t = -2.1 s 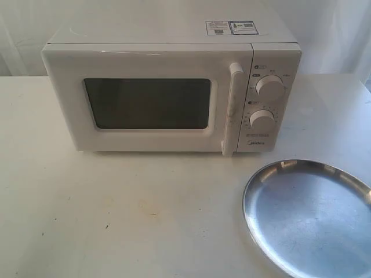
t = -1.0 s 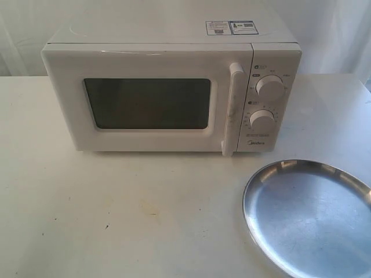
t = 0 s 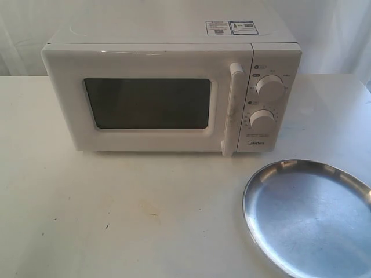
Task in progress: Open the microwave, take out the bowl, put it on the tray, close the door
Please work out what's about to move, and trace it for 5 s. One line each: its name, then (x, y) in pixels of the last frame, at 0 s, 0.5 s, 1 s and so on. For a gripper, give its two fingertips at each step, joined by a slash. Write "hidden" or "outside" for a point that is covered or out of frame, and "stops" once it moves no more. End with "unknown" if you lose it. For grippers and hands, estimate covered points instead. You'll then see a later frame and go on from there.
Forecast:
robot's right gripper: outside (264, 89)/(264, 89) (264, 121)/(264, 121) (236, 107)/(250, 90) (224, 116)/(229, 110) (221, 118)/(226, 111) (216, 121)/(221, 115) (221, 123)/(225, 116) (195, 154)/(195, 154) (250, 125)/(250, 125) (247, 120)/(251, 115)

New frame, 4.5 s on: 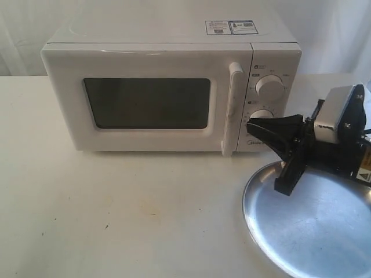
white microwave door: (151, 98) (151, 98) (151, 98) (151, 98) (151, 98) (151, 98) (151, 98) (151, 98) (151, 98) (151, 98) (149, 106)
robot's right gripper: (250, 125)/(250, 125) (247, 120)/(251, 115) (235, 113)/(249, 96) (226, 113)/(237, 100) (222, 118)/(231, 107) (218, 119)/(222, 113) (191, 127)/(191, 126) (222, 110)/(222, 110) (230, 103)/(253, 84) (221, 88)/(241, 73) (215, 90)/(223, 84)

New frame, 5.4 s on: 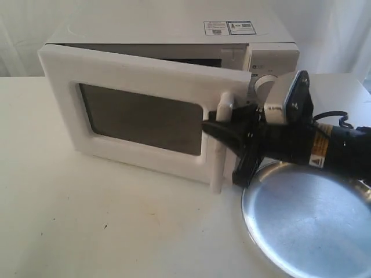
white microwave door: (147, 114) (146, 120) (146, 122) (146, 122) (91, 156) (40, 168) stops
cream bowl: hidden hidden hidden hidden (146, 102) (146, 102) (146, 102) (146, 102) (146, 100) (161, 95) (224, 126)
robot's right gripper: (198, 128)/(203, 119) (233, 150)/(234, 148) (300, 94)/(300, 94) (248, 96)/(248, 96) (215, 119)/(215, 119) (168, 107)/(168, 107) (143, 122)/(152, 104) (133, 127)/(140, 105) (135, 121)/(140, 107) (130, 102)/(132, 99) (207, 166)/(209, 163)

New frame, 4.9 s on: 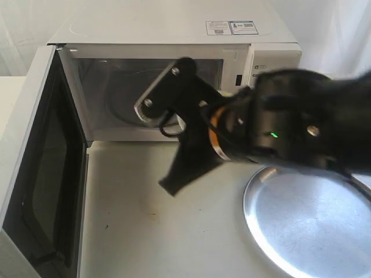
white microwave door: (42, 168) (42, 168) (42, 168) (42, 168) (42, 168) (42, 168) (42, 168) (42, 168) (42, 168) (42, 168) (82, 160)
cream bowl: (210, 115) (283, 174) (327, 209) (328, 210) (328, 210) hidden (328, 210) hidden hidden hidden hidden
robot's right gripper: (183, 137)/(185, 134) (277, 221)/(280, 218) (283, 221)/(286, 219) (289, 217)/(292, 215) (284, 220)/(296, 212) (253, 179)/(254, 178) (192, 131)/(192, 131) (147, 56)/(147, 56) (83, 67)/(83, 67) outside (14, 68)/(14, 68)

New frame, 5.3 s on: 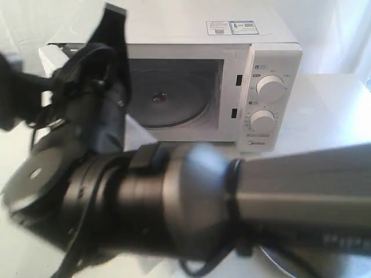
white microwave door: (110, 155) (139, 115) (151, 98) stops
robot's right gripper: (111, 48)/(111, 48) outside outside (337, 70)/(337, 70) (344, 93)/(344, 93) outside outside outside outside outside outside

